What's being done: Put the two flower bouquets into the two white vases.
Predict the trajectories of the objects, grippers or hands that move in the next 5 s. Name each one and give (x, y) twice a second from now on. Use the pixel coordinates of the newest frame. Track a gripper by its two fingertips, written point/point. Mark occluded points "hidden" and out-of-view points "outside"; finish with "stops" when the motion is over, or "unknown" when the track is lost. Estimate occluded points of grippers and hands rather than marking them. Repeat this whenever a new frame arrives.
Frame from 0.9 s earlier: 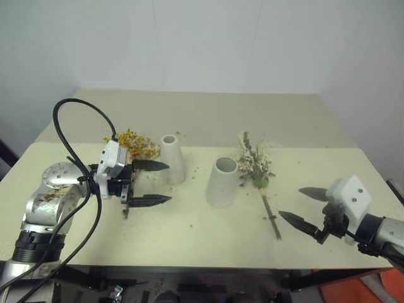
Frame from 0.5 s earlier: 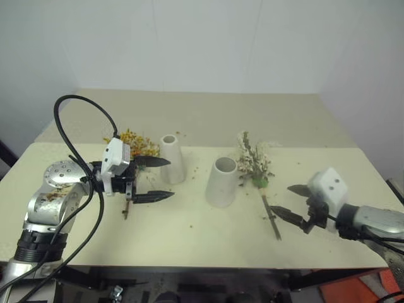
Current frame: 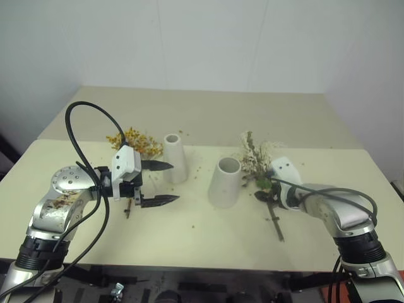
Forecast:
white bouquet with pink rose: (261, 172) (269, 136) (280, 69) (258, 51) (233, 66) (230, 88) (224, 100) stops
yellow flower bouquet: (134, 158) (131, 159) (131, 160) (131, 160) (131, 160) (131, 160) (131, 160) (131, 160) (133, 159) (131, 158) (129, 131)
left gripper: (174, 167)/(180, 196) (178, 165)/(184, 195) (181, 161)/(187, 190) (187, 152)/(194, 180) (190, 150)/(197, 177) (190, 150)/(197, 177) (189, 149)/(196, 176) (165, 155)/(175, 181) (124, 164)/(143, 181) (126, 175)/(138, 186) (134, 165)/(137, 168)
right gripper: (263, 183)/(254, 194) (266, 163)/(263, 166) (262, 108)/(257, 109) (237, 94)/(232, 95) (222, 117)/(215, 117) (235, 129)/(210, 133) (241, 133)/(217, 143) (248, 149)/(230, 168) (232, 153)/(218, 178) (222, 156)/(210, 183) (221, 157)/(208, 184)

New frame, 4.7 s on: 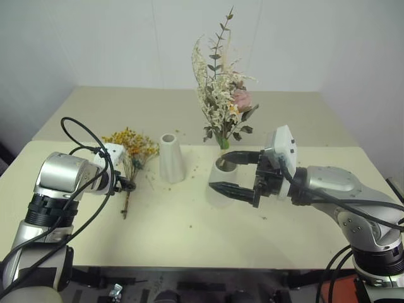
yellow flower bouquet: (131, 158) (127, 113) (122, 67) (124, 40) (141, 32) (151, 35) (158, 51) (160, 63) (150, 85) (167, 107) (169, 109)
left gripper: (133, 183)/(136, 187) (134, 153)/(137, 156) (136, 122)/(139, 124) (144, 95)/(147, 97) (160, 81)/(163, 83) (167, 85)/(170, 87) (168, 100)/(171, 102) (168, 110)/(174, 113) (158, 120)/(175, 129) (153, 138)/(170, 154) (157, 156)/(170, 179)
right gripper: (221, 157)/(208, 184) (221, 157)/(208, 185) (221, 157)/(208, 185) (221, 158)/(207, 186) (219, 159)/(205, 186) (219, 158)/(204, 185) (219, 158)/(204, 185) (218, 159)/(203, 186) (219, 160)/(204, 187) (227, 161)/(211, 188) (242, 161)/(227, 186)

